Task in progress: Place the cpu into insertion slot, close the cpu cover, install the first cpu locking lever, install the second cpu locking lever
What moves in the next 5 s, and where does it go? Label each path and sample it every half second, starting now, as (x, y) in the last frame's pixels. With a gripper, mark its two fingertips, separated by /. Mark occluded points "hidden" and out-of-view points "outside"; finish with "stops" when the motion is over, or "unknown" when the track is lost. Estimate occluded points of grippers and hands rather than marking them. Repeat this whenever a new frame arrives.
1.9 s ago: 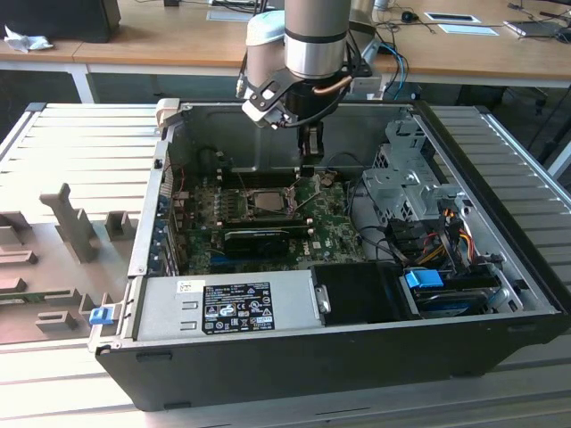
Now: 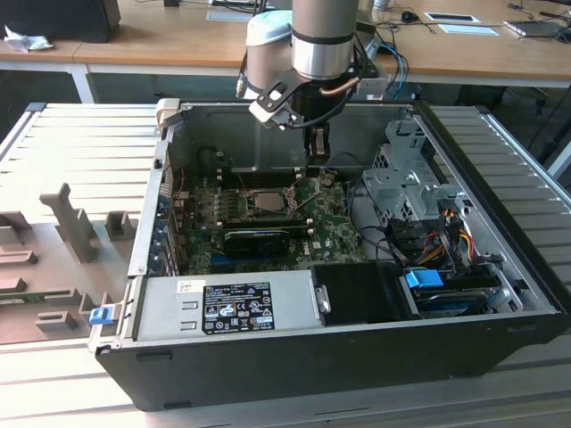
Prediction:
gripper: (315, 182)/(315, 182) (318, 184)/(318, 184) (325, 185)/(325, 185) (332, 184)/(332, 184) (325, 189)/(325, 189) (324, 189)/(324, 189) (322, 189)/(322, 189) (321, 190)/(320, 189) stops

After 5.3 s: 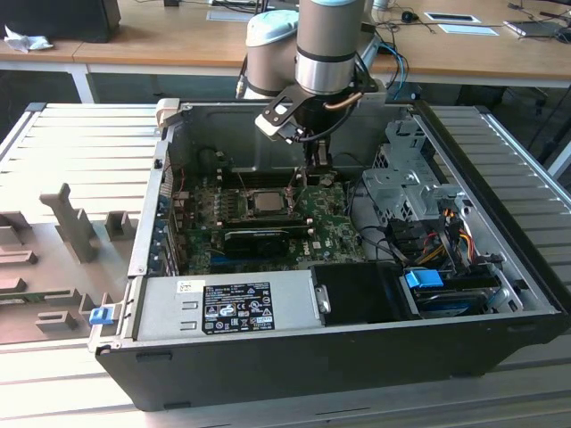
metal cpu cover: (297, 187) (296, 187) (295, 187) (294, 187) (294, 187) (293, 187) (292, 187) (292, 187) (288, 190) (283, 193) (278, 196)

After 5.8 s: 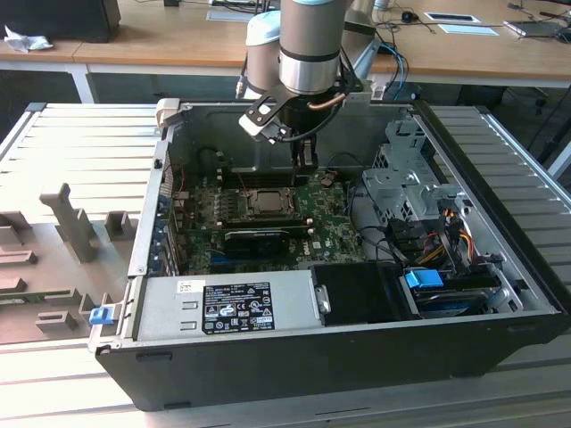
gripper: (303, 191)/(303, 190) (302, 191)/(302, 190) (300, 191)/(300, 191) (298, 191)/(298, 191) (291, 195)/(291, 195) (281, 197)/(281, 196) (275, 197)/(275, 197) (272, 197)/(272, 197) (272, 193)/(272, 193) (272, 187)/(272, 187) (272, 181)/(272, 180)

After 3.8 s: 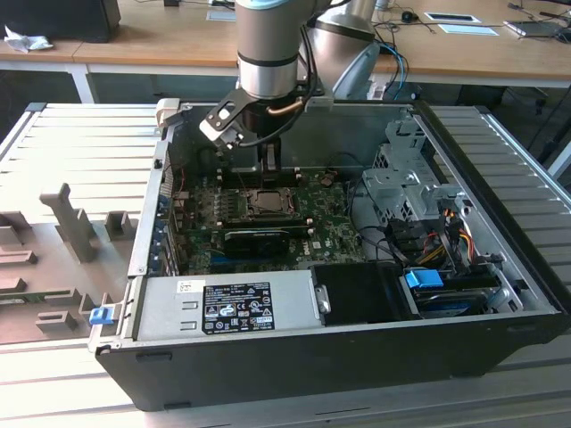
gripper: (271, 196)/(271, 196) (272, 190)/(272, 190) (272, 181)/(272, 181) stops

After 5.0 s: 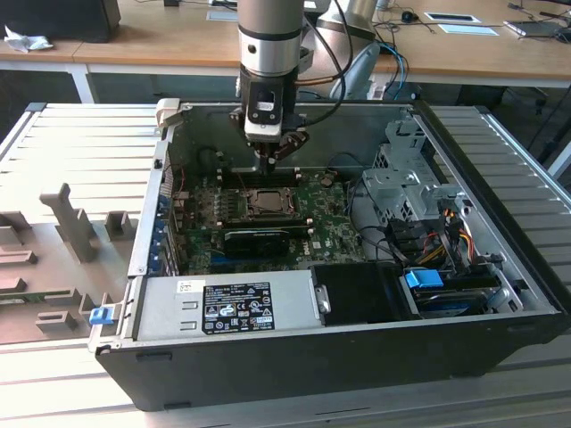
gripper: (269, 180)/(269, 179) (269, 180)/(269, 179) (268, 180)/(268, 180) (268, 180)/(268, 180) (264, 181)/(264, 181) (251, 183)/(251, 183) (250, 183)/(250, 183) (238, 184)/(238, 184) (229, 185)/(229, 185) (226, 180)/(226, 180) (226, 175)/(226, 175)

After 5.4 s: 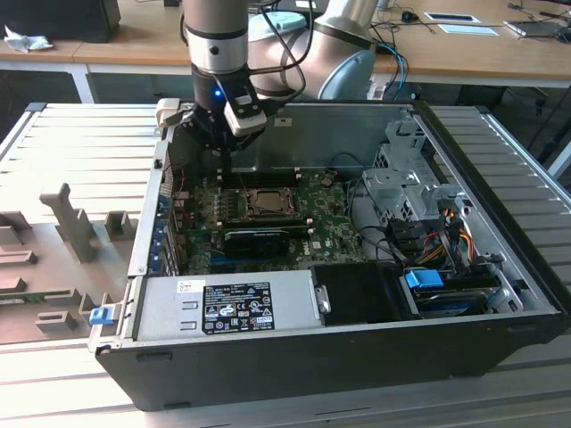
cpu locking lever: (240, 177) (256, 180) (265, 181) stops
gripper: (230, 175)/(230, 175) (247, 174)/(247, 174) (251, 174)/(250, 174) (251, 176)/(250, 176) (256, 177)/(255, 177) (261, 178)/(260, 178) (262, 179)/(262, 179) (264, 181)/(264, 181) stops

